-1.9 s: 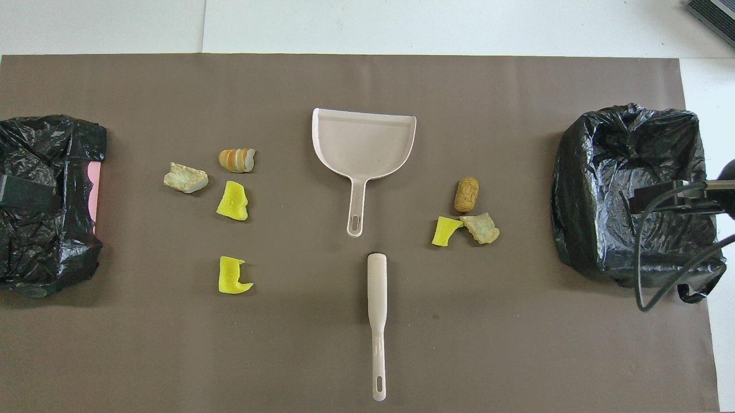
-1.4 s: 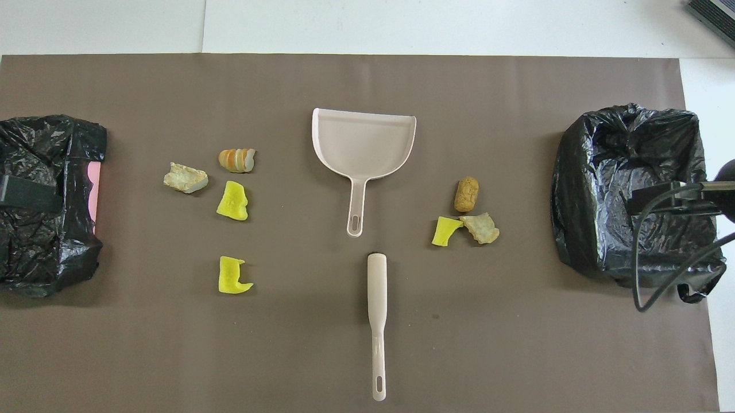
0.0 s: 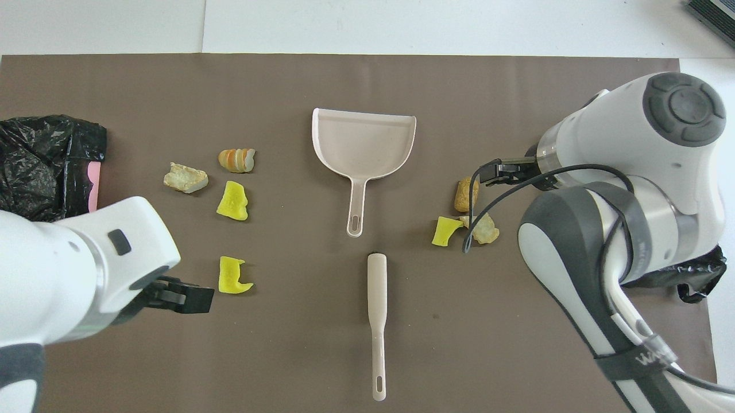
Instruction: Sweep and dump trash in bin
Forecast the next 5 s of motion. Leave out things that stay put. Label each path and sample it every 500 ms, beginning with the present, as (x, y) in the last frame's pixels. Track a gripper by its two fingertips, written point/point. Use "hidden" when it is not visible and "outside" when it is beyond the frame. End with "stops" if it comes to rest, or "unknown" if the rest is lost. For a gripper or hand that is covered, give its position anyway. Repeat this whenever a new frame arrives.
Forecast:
beige dustpan: (363, 156) (363, 156) (363, 156) (363, 156) (363, 156) (363, 156) (366, 156) (381, 133) (369, 176) (352, 222) (343, 228)
beige hand brush: (378, 326) (378, 326) (378, 326) (378, 326) (377, 326) (369, 323) (348, 315) (282, 278) (212, 226) (145, 176) (150, 170)
robot's left gripper: (194, 291)/(127, 278) (313, 341)/(256, 331) (372, 368)/(321, 360) (404, 363)/(359, 358) (392, 360)/(364, 357) (375, 365)/(363, 364) (352, 364)/(340, 363) (283, 323)/(269, 322) (199, 263)/(185, 262) (136, 208)/(122, 206) (136, 201)/(124, 197)
robot's right gripper: (540, 180)/(490, 180) (477, 172)/(431, 168) (393, 181)/(349, 177) (387, 195)/(345, 195) (385, 201)/(348, 201) (379, 205)/(350, 204) (372, 206)/(358, 205) (412, 186)/(398, 191) (444, 216)/(435, 228) (417, 239)/(412, 253) (404, 243)/(400, 256)

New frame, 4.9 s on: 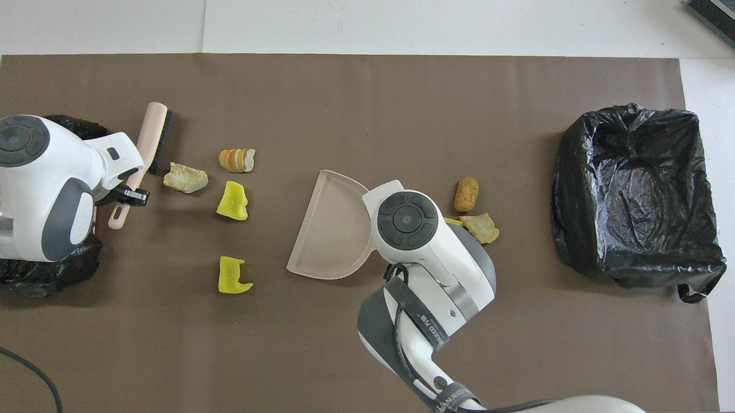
beige dustpan: (343, 228) (343, 228) (343, 228) (343, 228) (343, 228) (345, 231) (350, 244) stops
beige hand brush: (140, 165) (173, 181) (206, 197) (252, 227) (291, 251) (273, 252) (216, 289) (202, 306) (243, 295) (292, 285) (301, 277)
pale bread chunk: (185, 178) (205, 194) (225, 211) (248, 239) hidden hidden (271, 259) (271, 259) (289, 253) (331, 239) (344, 238)
orange-striped croissant piece: (237, 159) (246, 162) (255, 165) (303, 194) (347, 242) (354, 243) (358, 253) stops
yellow sponge scrap: (233, 201) (244, 210) (255, 220) (289, 241) (318, 256) (321, 260) (331, 276) (333, 280) stops
L-shaped yellow-green sponge scrap: (233, 275) (233, 275) (233, 275) (233, 275) hidden hidden (233, 275) (235, 273) (263, 266) (314, 258) (326, 252)
robot's left gripper: (132, 200)/(120, 197) (155, 206)/(144, 201) (193, 231)/(182, 225) (244, 261)/(234, 254) (283, 285)/(273, 279) (268, 287)/(256, 285) (222, 318)/(208, 321) (209, 343)/(196, 349) (259, 324)/(247, 327) (308, 322)/(296, 322) (314, 311)/(302, 312)

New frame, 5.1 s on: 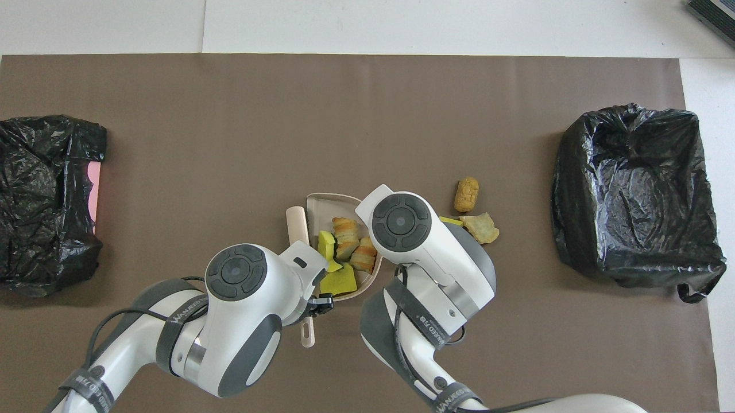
beige dustpan: (351, 247) (354, 244) (393, 213) (484, 181) (607, 189) (699, 198) (716, 201) (712, 212) (688, 219) (558, 195) (447, 164)
beige hand brush: (302, 276) (279, 272) (284, 281) (321, 339) (340, 361) (350, 371) stops
pale bread chunk: (346, 237) (347, 234) (388, 204) (484, 170) (602, 179) (682, 190) (670, 191) (639, 190) (642, 189) (644, 189) hidden
orange-striped croissant piece: (364, 255) (365, 252) (403, 228) (495, 204) (623, 212) (713, 217) (700, 213) (661, 215) hidden (664, 211) hidden
yellow sponge scrap: (338, 281) (338, 279) (370, 250) (451, 219) (578, 228) (671, 238) (673, 241) (650, 246) (659, 242) (660, 242) hidden
L-shaped yellow-green sponge scrap: (327, 251) (328, 244) (364, 212) (453, 175) (574, 187) (647, 202) (629, 209) (619, 215) (619, 215) hidden hidden
robot's left gripper: (313, 310)/(301, 312) (291, 305)/(278, 307) (292, 315)/(279, 316) (327, 386)/(314, 386) outside outside outside (369, 365)/(321, 364) (282, 246)/(225, 239) (173, 194)/(102, 187) (81, 215)/(6, 203)
robot's right gripper: (410, 240)/(410, 254) (411, 239)/(411, 253) (458, 220)/(455, 236) (567, 207)/(559, 223) (713, 211)/(708, 228) outside outside outside outside (645, 233)/(634, 250) (490, 222)/(474, 229)

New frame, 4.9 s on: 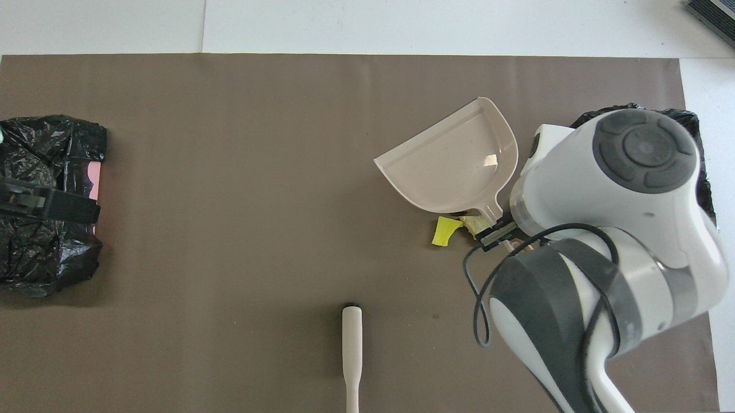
beige dustpan: (458, 165) (382, 156) (344, 152) (341, 155) stops
beige hand brush: (353, 375) (353, 375) (353, 375) (353, 375) (353, 375) (353, 375) (353, 375) (353, 375) (354, 375) (362, 374) (398, 351)
robot's left gripper: (92, 212)/(17, 200) (54, 217)/outside (41, 206)/outside (64, 206)/outside (59, 215)/outside (93, 205)/(23, 191) (236, 187)/(178, 175) (342, 200)/(295, 193) (357, 206)/(314, 200) (348, 204)/(321, 201) (337, 195)/(324, 193)
robot's right gripper: (513, 226)/(498, 235) (392, 208)/(377, 208) (346, 204)/(332, 203) (365, 201)/(330, 198) (394, 245)/(343, 243) (392, 353)/(342, 356) (386, 393)/(340, 396) (380, 408)/(335, 411) (376, 412)/outside (365, 412)/outside (401, 397)/(388, 397)

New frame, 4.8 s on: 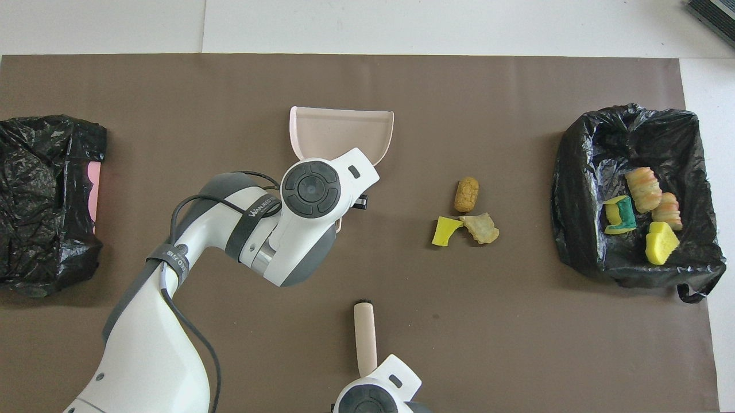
beige dustpan: (341, 155) (332, 152) (322, 160) (330, 194) (347, 216) (348, 222) (346, 225) (346, 225) (341, 225) (316, 212) (229, 192)
beige hand brush: (369, 373) (436, 323) (505, 267) (527, 245) (500, 249) (446, 260) (398, 268) (389, 270) (415, 285) (424, 315) (389, 339)
brown nugget: (466, 194) (466, 194) (466, 194) (466, 194) (463, 193) (419, 197) (380, 199) (372, 195) (370, 196) (349, 185) (267, 163)
small yellow sponge scrap: (446, 231) (446, 231) (446, 231) (446, 231) (441, 232) (382, 232) (335, 230) (333, 229) (330, 229) (306, 217) (218, 197)
pale bread chunk with striped crust: (481, 227) (481, 227) (481, 227) (481, 227) (470, 227) (423, 236) (374, 244) (350, 247) (346, 247) (322, 234) (236, 217)
robot's left gripper: (344, 199)/(323, 195) (331, 193)/(318, 189) (286, 201)/(275, 191) (276, 221)/(271, 208) (294, 241)/(290, 228) (292, 249)/(289, 235) (291, 248)/(288, 235) (289, 245)/(286, 232) (288, 244)/(285, 231) (258, 227)/(257, 213) (158, 203)/(157, 187)
robot's right gripper: (378, 410)/(366, 410) (441, 370)/(427, 371) (516, 302)/(503, 303) (547, 274)/(534, 275) (519, 274)/(507, 276) (459, 291)/(447, 292) (398, 304)/(386, 305) (393, 309)/(381, 310) (437, 320)/(423, 321) (434, 356)/(420, 355) (395, 379)/(382, 378)

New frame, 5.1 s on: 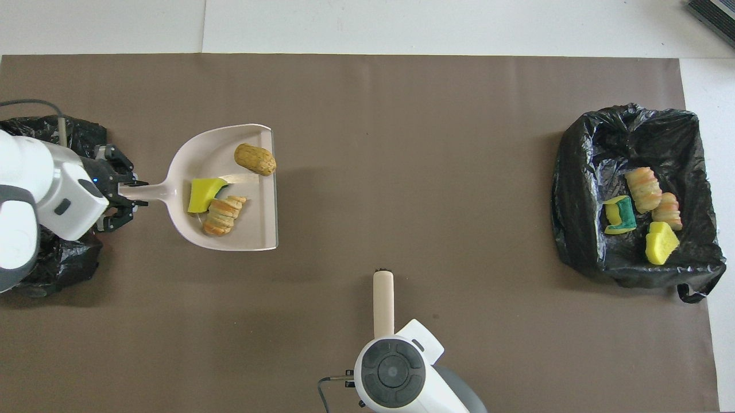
beige dustpan: (216, 189) (60, 189) (20, 224) hidden hidden hidden hidden hidden (63, 161) (184, 142) (269, 132)
beige hand brush: (384, 342) (372, 352) stops
brown nugget: (255, 159) (90, 158) hidden hidden hidden (48, 206) (48, 206) (48, 206) hidden hidden hidden
small yellow sponge scrap: (206, 194) (57, 198) hidden hidden hidden hidden hidden hidden hidden hidden hidden
pale bread chunk with striped crust: (224, 215) (76, 222) hidden hidden hidden (6, 201) (18, 194) (25, 190) hidden hidden hidden
robot's left gripper: (136, 201)/(136, 185) outside outside outside outside outside outside outside outside (126, 188)/(112, 177) (275, 190)/(261, 184)
robot's right gripper: (392, 381)/(379, 381) (381, 388)/(368, 388) (383, 389)/(371, 390) (395, 372)/(361, 373) (416, 305)/(369, 299) (474, 238)/(426, 229) (515, 204)/(463, 189) (591, 191)/(529, 174) (655, 206)/(590, 186) (730, 205)/(660, 200) (714, 203)/(650, 197)

